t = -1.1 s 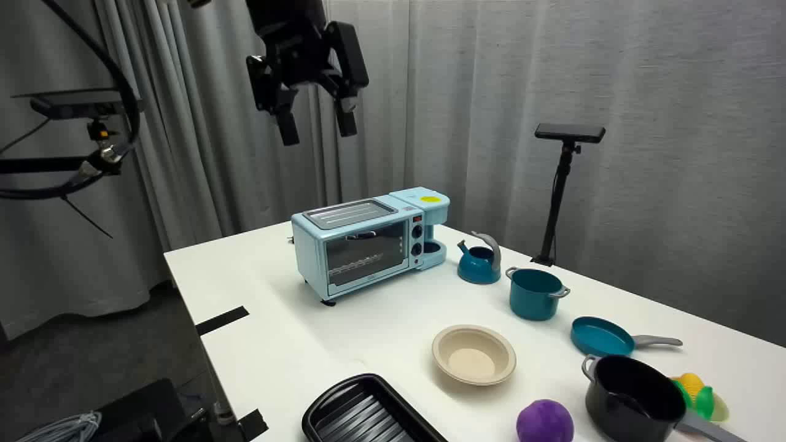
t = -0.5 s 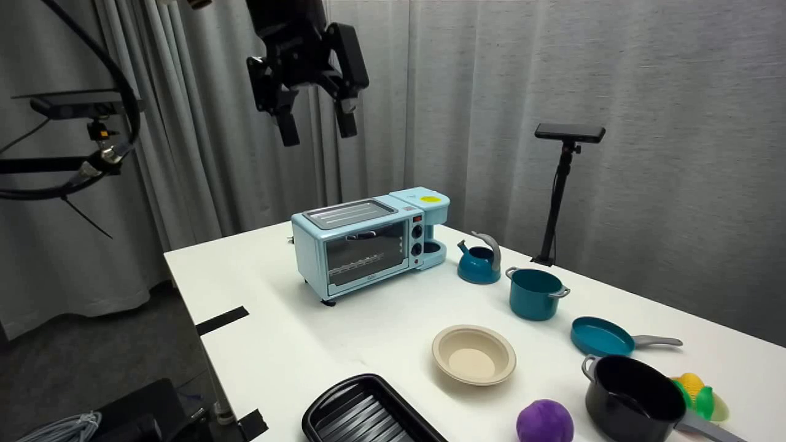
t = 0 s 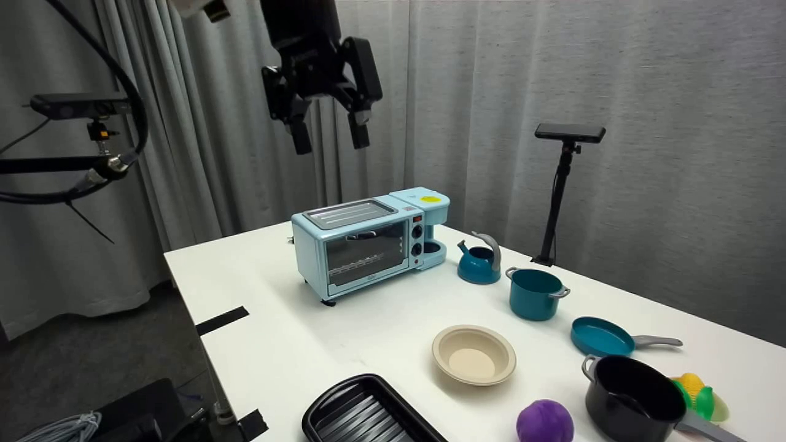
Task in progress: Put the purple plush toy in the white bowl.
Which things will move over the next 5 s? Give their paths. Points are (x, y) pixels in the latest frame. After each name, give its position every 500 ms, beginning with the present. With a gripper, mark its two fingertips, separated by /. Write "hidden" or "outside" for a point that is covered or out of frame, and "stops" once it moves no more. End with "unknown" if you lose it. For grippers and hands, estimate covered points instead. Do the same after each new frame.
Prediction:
purple plush toy: (544, 425) (544, 425) (544, 425) (544, 425) (546, 425) (548, 426) (564, 434) (568, 430) (578, 389) (555, 308) (496, 290)
black robot gripper: (305, 152)/(361, 146) (387, 221)/(447, 233) (443, 286)/(503, 313) (458, 330)/(511, 363) (482, 370)/(533, 404) (513, 409)/(567, 436) (529, 420)/(581, 441) (546, 417)/(585, 441) (560, 382)/(590, 406) (539, 308)/(565, 325) (486, 290)/(507, 303)

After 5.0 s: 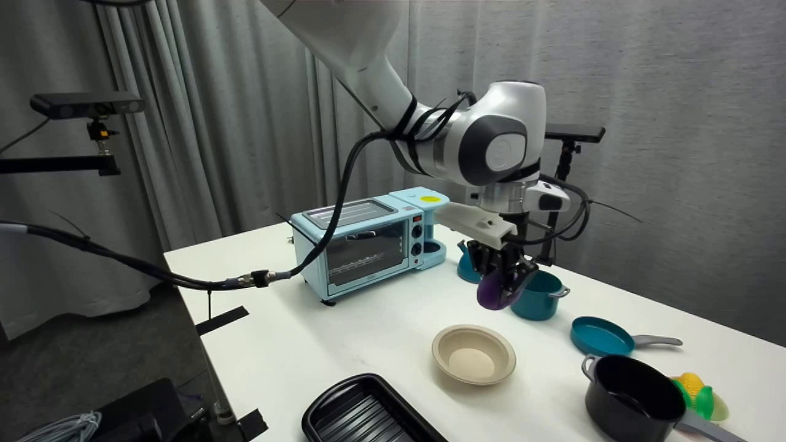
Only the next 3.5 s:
purple plush toy: (496, 290) (456, 319) (457, 340) (462, 359) stops
black robot gripper: (486, 290)/(507, 303) (448, 319)/(465, 333) (449, 338)/(467, 354) (452, 354)/(474, 370) (457, 319)/(491, 345) (467, 285)/(502, 308) stops

